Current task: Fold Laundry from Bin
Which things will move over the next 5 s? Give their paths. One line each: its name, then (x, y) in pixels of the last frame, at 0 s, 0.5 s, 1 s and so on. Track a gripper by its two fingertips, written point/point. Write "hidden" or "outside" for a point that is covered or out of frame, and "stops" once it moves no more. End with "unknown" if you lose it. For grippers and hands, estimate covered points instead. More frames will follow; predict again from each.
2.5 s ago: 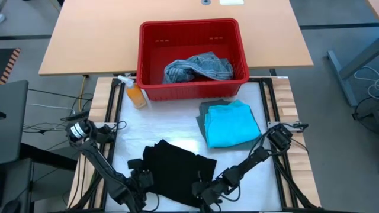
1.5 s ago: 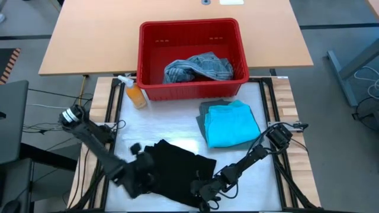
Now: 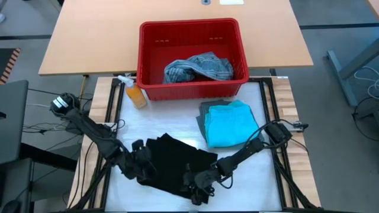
robot's left gripper: (153, 159)/(154, 164) (145, 173)/(145, 178) (138, 176)/(139, 181) (141, 169)/(142, 174) (160, 152)/(161, 156) (153, 142)/(155, 146) (156, 140)/(158, 144) (159, 147)/(161, 151) (156, 147)/(159, 151) (159, 150)/(160, 155) (153, 176)/(153, 181)
robot's right gripper: (178, 191)/(178, 190) (182, 186)/(182, 186) (188, 193)/(187, 192) (189, 190)/(189, 189) (200, 175)/(200, 174) (204, 169)/(205, 168) (203, 161)/(203, 161) (209, 156)/(209, 155) (217, 158)/(217, 157) (204, 167)/(205, 167) (195, 195)/(195, 194)

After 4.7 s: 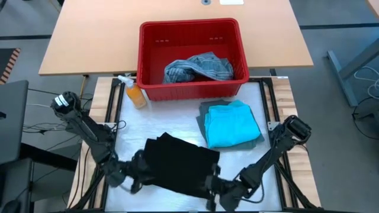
black garment: (178, 166) (178, 166) (175, 167) (176, 167) (177, 167) (177, 167) (177, 167) (177, 167) (178, 169) (185, 173) (182, 173)
robot's left gripper: (156, 171)/(156, 177) (152, 177)/(152, 182) (146, 178)/(147, 183) (150, 169)/(150, 174) (160, 167)/(161, 172) (164, 166)/(165, 171) (164, 166)/(165, 171) (163, 165)/(164, 170) (172, 173)/(173, 178) (182, 178)/(182, 184) (186, 168)/(187, 173)
robot's right gripper: (196, 186)/(196, 185) (195, 194)/(195, 193) (199, 198)/(200, 197) (196, 194)/(196, 192) (212, 176)/(214, 173) (214, 179)/(221, 175) (207, 179)/(214, 175) (204, 174)/(210, 171) (209, 177)/(210, 177) (212, 182)/(212, 182) (201, 180)/(201, 179)

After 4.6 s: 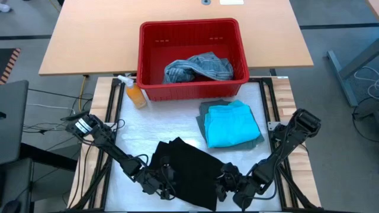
black garment: (186, 174) (181, 172) (175, 167) (173, 166) (174, 165) (176, 163) (174, 163) (172, 162) (170, 162) (167, 163) (167, 163)
robot's left gripper: (182, 175)/(182, 180) (186, 169)/(187, 174) (182, 167)/(182, 172) (155, 161)/(156, 166) (164, 163)/(165, 167) (171, 164)/(172, 169) (172, 162)/(173, 167) (159, 159)/(160, 164) (158, 157)/(160, 162) (159, 159)/(160, 163) (153, 155)/(154, 160)
robot's right gripper: (211, 182)/(212, 181) (198, 177)/(198, 176) (188, 166)/(189, 164) (187, 165)/(188, 163) (185, 162)/(185, 161) (181, 151)/(182, 150) (177, 156)/(177, 155) (167, 159)/(167, 158) (166, 161)/(166, 159) (159, 162)/(160, 161) (160, 162)/(160, 160)

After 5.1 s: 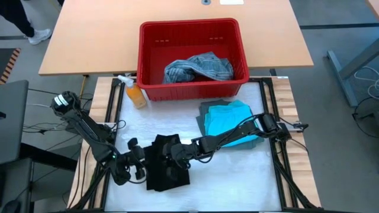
robot's left gripper: (152, 155)/(153, 159) (149, 150)/(150, 155) (159, 151)/(160, 156) (155, 144)/(157, 149) (150, 143)/(152, 148) (146, 139)/(148, 143) (158, 134)/(160, 138) (158, 128)/(160, 132) (164, 130)/(165, 134) (166, 138)/(168, 142) (168, 135)/(169, 140)
robot's right gripper: (159, 163)/(160, 160) (165, 167)/(166, 157) (166, 181)/(167, 169) (156, 190)/(157, 178) (156, 193)/(157, 182) (157, 192)/(157, 179) (150, 184)/(153, 173) (154, 184)/(157, 174) (152, 187)/(154, 175) (152, 185)/(155, 174) (156, 189)/(158, 178)

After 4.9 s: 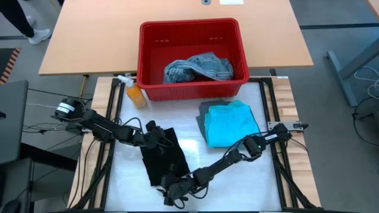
robot's left gripper: (168, 135)/(169, 139) (167, 133)/(168, 137) (164, 131)/(166, 135) (162, 122)/(164, 126) (152, 137)/(153, 140) (148, 161)/(148, 164) (155, 157)/(157, 163) (146, 152)/(151, 160) (137, 156)/(144, 161) (141, 157)/(149, 162) (148, 155)/(153, 159)
robot's right gripper: (157, 189)/(159, 178) (152, 194)/(153, 182) (155, 190)/(157, 179) (156, 194)/(157, 183) (172, 169)/(177, 159) (182, 165)/(187, 157) (181, 165)/(186, 158) (184, 164)/(189, 157) (184, 165)/(189, 158) (182, 167)/(187, 160) (182, 167)/(185, 164)

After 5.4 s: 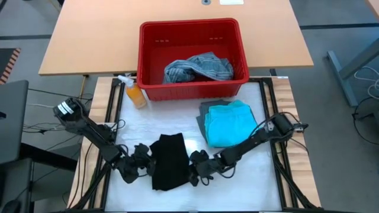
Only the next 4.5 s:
black garment: (171, 162) (188, 145) (203, 135) (217, 130) (231, 124) (236, 118) stops
robot's left gripper: (160, 159)/(161, 160) (178, 144)/(178, 144) (194, 132)/(194, 133) (221, 134)/(221, 134) (226, 135)/(226, 136) (214, 128)/(217, 135) (210, 111)/(213, 118) (214, 106)/(216, 112) (220, 108)/(221, 115) (220, 115)/(220, 121)
robot's right gripper: (185, 168)/(185, 167) (198, 150)/(198, 149) (223, 130)/(224, 129) (248, 113)/(248, 113) (248, 105)/(248, 104) (251, 100)/(251, 99) (253, 94)/(253, 93) (253, 98)/(252, 97) (254, 95)/(253, 91) (245, 106)/(249, 98)

